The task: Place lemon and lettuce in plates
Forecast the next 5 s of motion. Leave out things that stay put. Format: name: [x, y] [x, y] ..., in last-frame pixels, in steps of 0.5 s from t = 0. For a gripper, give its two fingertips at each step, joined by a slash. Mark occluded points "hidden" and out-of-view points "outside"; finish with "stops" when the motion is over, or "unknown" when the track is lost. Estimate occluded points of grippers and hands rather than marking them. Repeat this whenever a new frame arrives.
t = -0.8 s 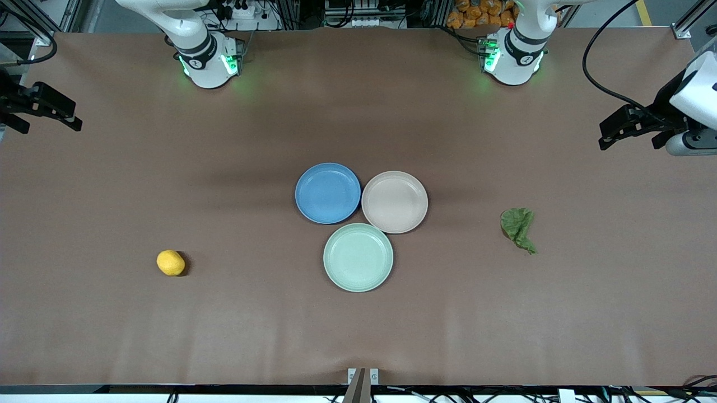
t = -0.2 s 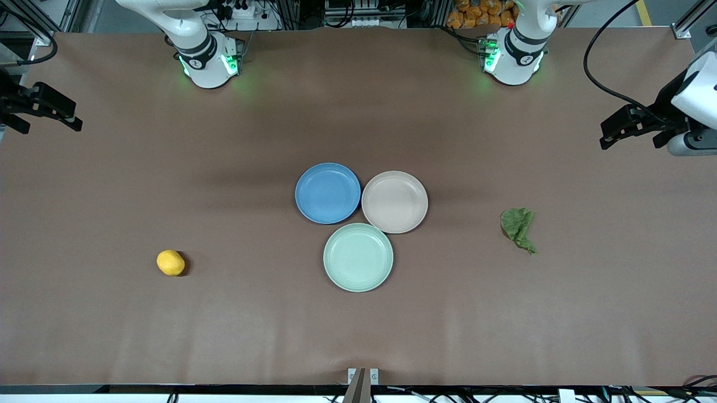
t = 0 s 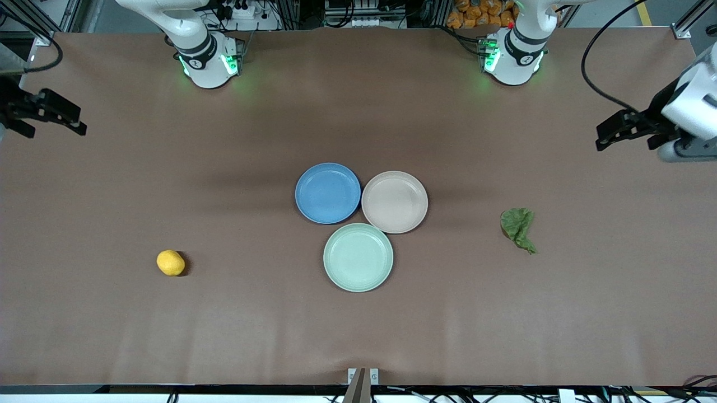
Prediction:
yellow lemon: [170, 263] [170, 263] [170, 263] [170, 263] [170, 263] [170, 263] [170, 263] [172, 264] [177, 260] [198, 246] [237, 228]
green lettuce leaf: [518, 228] [518, 228] [518, 228] [518, 228] [518, 228] [514, 226] [509, 224] [485, 217] hidden hidden [397, 198]
robot's left gripper: [599, 147]/[646, 146] [572, 186]/[612, 185] [538, 207]/[571, 207] [522, 218]/[551, 218] [518, 228]/[535, 228] [525, 230]/[525, 230] [520, 223]/[520, 223] [495, 216]/[496, 216] [431, 195]/[431, 194] [402, 191]/[403, 190] [397, 205]/[414, 198]
robot's right gripper: [37, 135]/[84, 132] [85, 163]/[127, 158] [140, 202]/[178, 193] [160, 228]/[193, 215] [158, 239]/[188, 223] [160, 256]/[186, 236] [156, 266]/[181, 246] [165, 267]/[184, 252] [169, 264]/[184, 252] [190, 246]/[207, 235] [227, 226]/[246, 219]

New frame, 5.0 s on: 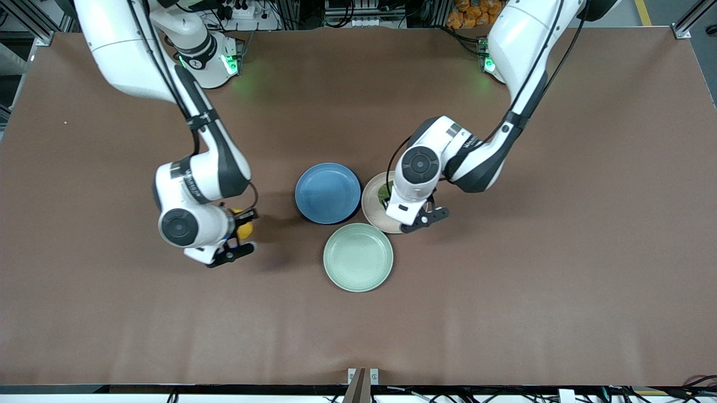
yellow lemon: [241, 226] [290, 199] hidden hidden [324, 181] stops
robot's left gripper: [397, 207]/[416, 199] [445, 221]/[479, 212] [511, 200]/[552, 195] [526, 197]/[568, 191] [550, 191]/[595, 185] [575, 177]/[622, 169] [582, 158]/[632, 151] [588, 148]/[637, 144] [597, 133]/[647, 131] stops
robot's right gripper: [232, 224]/[251, 216] [284, 195]/[303, 192] [318, 174]/[338, 174] [299, 184]/[328, 185] [239, 213]/[269, 212] [190, 227]/[220, 226] [163, 206]/[195, 202] [98, 179]/[137, 171] [33, 153]/[83, 144] [28, 137]/[79, 130] [26, 136]/[77, 130]

